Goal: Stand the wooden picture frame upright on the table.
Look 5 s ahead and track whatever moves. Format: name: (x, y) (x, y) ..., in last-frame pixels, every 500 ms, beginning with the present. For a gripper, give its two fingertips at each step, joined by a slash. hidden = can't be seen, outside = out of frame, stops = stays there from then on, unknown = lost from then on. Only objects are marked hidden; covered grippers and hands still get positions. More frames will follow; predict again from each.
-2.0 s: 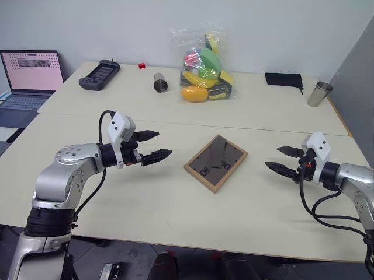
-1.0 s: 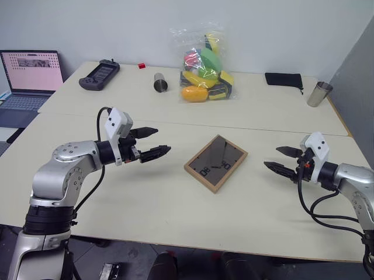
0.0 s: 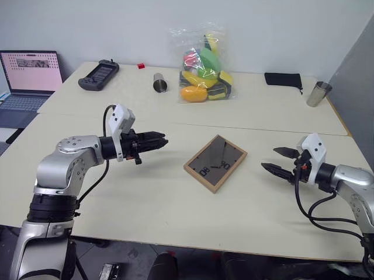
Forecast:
left gripper: (165, 135)/(168, 141) (176, 148)/(177, 148) (186, 148)/(187, 147) (193, 149)/(194, 148) (193, 146)/(194, 146) (191, 146)/(192, 146) (191, 147)/(192, 152) (190, 148)/(192, 157) (191, 149)/(192, 154) (187, 153)/(188, 153) (188, 155)/(189, 155)
right gripper: (273, 149)/(261, 163) (266, 156)/(254, 173) (256, 162)/(248, 173) (249, 166)/(246, 169) (247, 168)/(246, 169) (249, 170)/(247, 170) (248, 169)/(247, 170) (249, 166)/(248, 167) (252, 159)/(251, 160) (254, 160)/(252, 161) (250, 157)/(248, 157)

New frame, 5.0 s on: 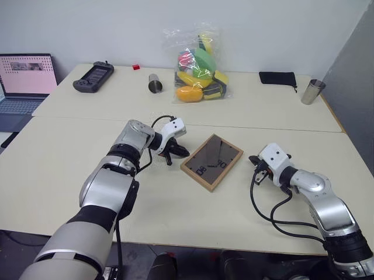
left gripper: (188, 155)/(189, 155) (189, 158)/(190, 158) (189, 162)/(190, 162) (187, 156)/(188, 156) (189, 148)/(191, 147) (195, 147)/(196, 146) (191, 151)/(193, 150) (187, 157)/(190, 156) (183, 163)/(186, 161) (181, 167)/(191, 158) (195, 167)/(206, 158)
right gripper: (250, 157)/(248, 157) (242, 155)/(240, 156) (234, 154)/(232, 154) (231, 155)/(229, 156) (240, 168)/(238, 169) (231, 166)/(229, 167) (235, 166)/(233, 166) (241, 166)/(239, 167) (246, 166)/(244, 167) (247, 165)/(245, 166) (242, 162)/(240, 163)

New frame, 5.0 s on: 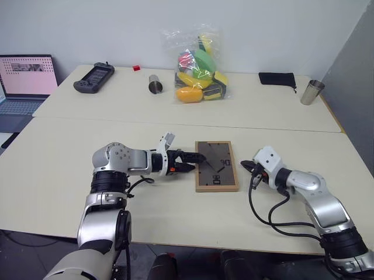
wooden picture frame: (217, 166) (206, 164) (204, 165) (203, 165) (200, 166) (201, 167) (206, 169) (205, 164) (209, 171) (209, 171) (212, 171)
left gripper: (195, 167)/(206, 158) (197, 167)/(206, 156) (194, 169)/(202, 159) (191, 172)/(198, 162) (187, 173)/(193, 163) (186, 174)/(193, 167) (186, 177)/(189, 174) (185, 176)/(189, 174) (188, 174)/(192, 172) (185, 177)/(192, 170) (192, 180)/(199, 175)
right gripper: (242, 162)/(240, 163) (227, 163)/(226, 163) (227, 163)/(226, 164) (227, 164)/(226, 164) (229, 164)/(227, 164) (227, 163)/(225, 163) (226, 163)/(224, 164) (226, 163)/(224, 164) (231, 167)/(230, 168) (238, 171)/(237, 172) (237, 174)/(236, 175)

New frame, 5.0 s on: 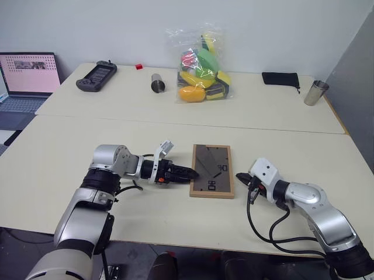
wooden picture frame: (212, 171) (204, 168) (200, 166) (202, 164) (203, 164) (204, 160) (201, 152) (204, 157) (201, 156) stops
left gripper: (192, 180)/(199, 175) (193, 180)/(200, 175) (193, 179)/(199, 175) (192, 177)/(197, 175) (192, 178)/(196, 175) (193, 177)/(197, 174) (188, 167)/(193, 164) (189, 173)/(193, 171) (188, 172)/(192, 170) stops
right gripper: (237, 174)/(236, 175) (228, 170)/(226, 171) (225, 169)/(223, 170) (228, 169)/(226, 169) (236, 159)/(233, 162) (231, 135)/(223, 148) (215, 141)/(209, 154) (217, 117)/(210, 129) (210, 131)/(205, 140) (211, 129)/(203, 139) (209, 135)/(201, 143)

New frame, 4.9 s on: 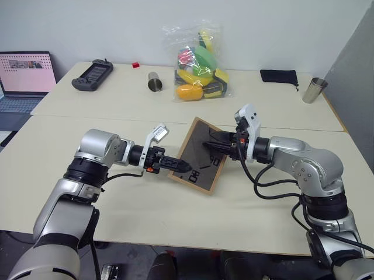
wooden picture frame: (200, 155) (200, 150) (198, 145) (198, 144) (196, 123) (197, 127) (202, 133) stops
left gripper: (188, 170)/(192, 168) (189, 166)/(193, 163) (188, 160)/(192, 158) (186, 159)/(190, 156) (185, 140)/(189, 137) (185, 143)/(189, 140) (190, 147)/(195, 144) (191, 148)/(195, 145) (191, 148)/(195, 145) (186, 150)/(193, 143) (178, 149)/(189, 139)
right gripper: (210, 135)/(202, 143) (206, 138)/(197, 143) (209, 125)/(204, 131) (233, 116)/(225, 129) (241, 138)/(245, 122) (234, 139)/(238, 116) (224, 138)/(219, 112) (221, 131)/(216, 115) (221, 129)/(216, 116) (221, 131)/(217, 118) (220, 133)/(216, 121)

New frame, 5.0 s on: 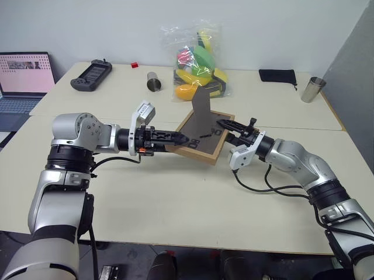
wooden picture frame: (202, 135) (207, 131) (211, 117) (212, 131) (215, 130) (220, 127) stops
left gripper: (178, 149)/(189, 139) (161, 127)/(167, 122) (165, 130)/(175, 136) (162, 146)/(172, 159) (157, 141)/(167, 159) (156, 135)/(166, 153) (156, 132)/(166, 149) (157, 133)/(168, 148) (161, 139)/(174, 150) (157, 145)/(173, 152) (148, 146)/(167, 152)
right gripper: (220, 133)/(216, 121) (224, 132)/(224, 121) (224, 128)/(214, 136) (221, 144)/(212, 150) (222, 143)/(213, 149) (223, 141)/(215, 146) (224, 144)/(213, 151) (231, 146)/(218, 155) (261, 150)/(246, 156) (276, 159)/(260, 162) (282, 167)/(265, 169)

